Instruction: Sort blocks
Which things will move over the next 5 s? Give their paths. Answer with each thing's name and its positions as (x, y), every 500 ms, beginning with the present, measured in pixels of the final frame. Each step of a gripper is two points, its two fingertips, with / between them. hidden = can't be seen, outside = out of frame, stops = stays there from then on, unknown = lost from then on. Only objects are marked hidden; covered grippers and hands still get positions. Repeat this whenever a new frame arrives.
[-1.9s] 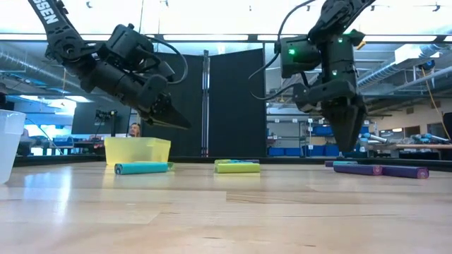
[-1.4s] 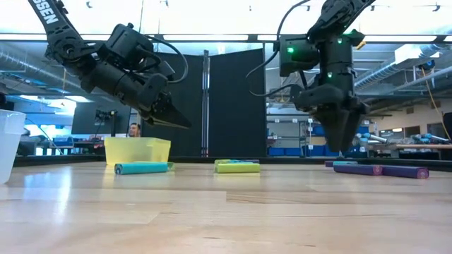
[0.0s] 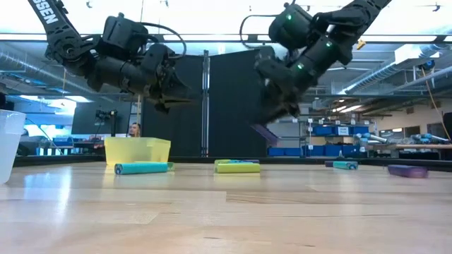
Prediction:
purple block: (265, 133) (232, 94) (226, 77) (221, 61) (216, 48) (215, 42) (214, 42) (197, 51) (168, 80) (145, 129) (140, 155)
robot's left gripper: (203, 99)/(203, 98) (207, 88)/(206, 83) (213, 69)/(211, 56) (220, 53)/(216, 39) (220, 41)/(216, 30) (236, 40)/(232, 28) (236, 34)/(233, 27) (226, 46)/(224, 41) (170, 86)/(171, 84) (144, 138)/(147, 138) (136, 157)/(138, 157)
robot's right gripper: (250, 125)/(254, 128) (220, 77)/(223, 83) (210, 40)/(213, 48) (209, 32)/(211, 40) (208, 24)/(211, 32) (208, 18)/(210, 26) (208, 18)/(210, 26) (217, 26)/(225, 41) (259, 72)/(261, 75) (284, 102)/(284, 102) (284, 103)/(284, 103)

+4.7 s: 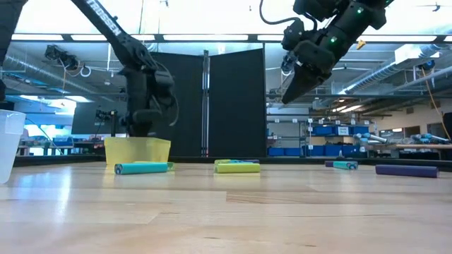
teal block: (345, 165) (345, 165) (345, 165) (345, 165) (345, 165) (343, 165) (336, 165) (351, 119) (390, 85) hidden hidden
robot's left gripper: (138, 150)/(141, 151) (137, 156)/(140, 157) (169, 123)/(173, 122) (194, 108)/(197, 103) (196, 101)/(198, 96) (197, 100)/(199, 94) (197, 100)/(199, 95) (197, 101)/(199, 95) (196, 101)/(199, 96) (197, 98)/(200, 93) (198, 97)/(200, 92)
robot's right gripper: (284, 103)/(284, 103) (284, 103)/(284, 103) (293, 109)/(293, 109) (282, 114)/(286, 116) (325, 148)/(338, 146) (328, 164)/(344, 162) (328, 169)/(335, 168) (312, 130)/(318, 131) outside outside outside

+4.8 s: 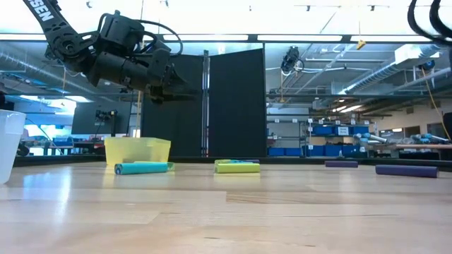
lime green block: (227, 163) (227, 163) (227, 163) (227, 163) (227, 163) (223, 163) (221, 163) (202, 143) (157, 93) (121, 54) hidden
robot's left gripper: (198, 97)/(200, 92) (201, 99)/(203, 93) (206, 115)/(209, 112) (216, 148)/(227, 146) (213, 157)/(228, 157) (210, 159)/(224, 160) (214, 164)/(224, 166) (202, 159)/(206, 162) (187, 101)/(189, 101) (85, 58)/(81, 51) outside
robot's right gripper: outside outside (307, 114)/(307, 114) (292, 120)/(294, 121) (286, 114)/(287, 114) (286, 113)/(287, 114) (286, 112)/(287, 113) (286, 112)/(287, 112) (278, 105)/(279, 106) (269, 96)/(269, 96) (268, 96)/(269, 97)

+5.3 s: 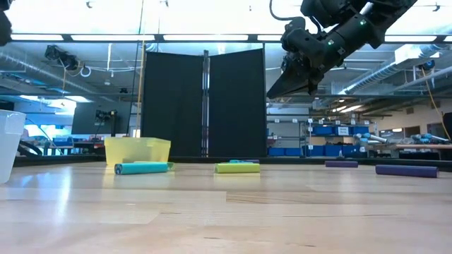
teal block: (241, 163) (241, 163) (241, 163) (241, 163) (241, 163) (241, 163) (249, 150) (269, 119) (317, 81) hidden hidden
robot's left gripper: outside outside outside (74, 73)/(73, 73) (142, 62)/(142, 61) (159, 57)/(159, 56) (159, 58)/(159, 58) (161, 56)/(161, 55) (163, 60)/(163, 60) (171, 47)/(171, 47) (173, 51)/(173, 51)
robot's right gripper: (268, 96)/(269, 97) (268, 96)/(269, 97) (267, 95)/(268, 96) (267, 97)/(267, 97) (250, 114)/(252, 116) (228, 144)/(241, 146) (228, 165)/(244, 165) (232, 160)/(239, 160) (303, 86)/(308, 90) outside outside

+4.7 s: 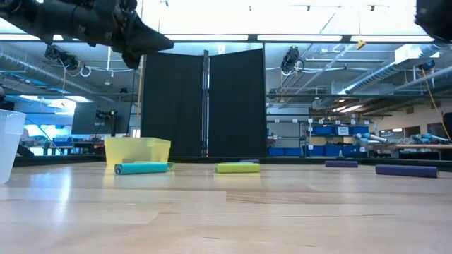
purple block: (406, 171) (406, 171) (406, 171) (406, 171) (406, 171) (411, 171) (369, 134) (316, 88) (263, 42) (253, 31) (253, 32)
robot's left gripper: (173, 44)/(173, 44) (173, 53)/(173, 53) (173, 54)/(173, 53) (169, 64)/(169, 63) (168, 66)/(168, 66) (170, 67)/(170, 67) (187, 67)/(187, 67) (190, 52)/(190, 51) (225, 54)/(223, 46) (255, 47)/(254, 27) (261, 31)/(260, 20)
robot's right gripper: outside outside outside (382, 116)/(387, 119) (387, 162)/(392, 163) (386, 174)/(391, 174) (372, 169)/(374, 170) (257, 69)/(258, 76) (248, 12)/(247, 21) (248, 8)/(247, 17) (248, 8)/(247, 17)

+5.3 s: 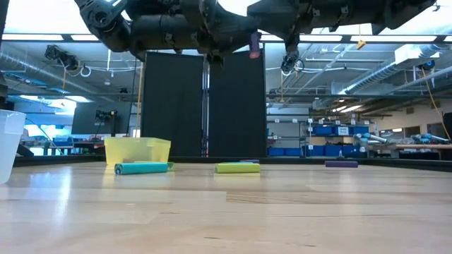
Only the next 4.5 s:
purple block: (253, 34) (184, 71) (143, 115) (140, 150) (140, 156) hidden hidden hidden hidden hidden
lime green block: (154, 166) (154, 166) (154, 166) (154, 166) (154, 166) (154, 166) (154, 166) (154, 166) (150, 153) (141, 121)
robot's left gripper: (260, 33)/(260, 24) (196, 73)/(196, 72) (144, 119)/(146, 119) (141, 146)/(143, 147) (144, 141)/(150, 143) (159, 112)/(160, 109) (145, 139)/(135, 138) (152, 164)/(140, 164) (149, 175)/(142, 176) (137, 126)/(133, 124)
robot's right gripper: (248, 9)/(247, 20) (264, 25)/(266, 38) (261, 52)/(262, 54) (261, 58)/(262, 58) stops

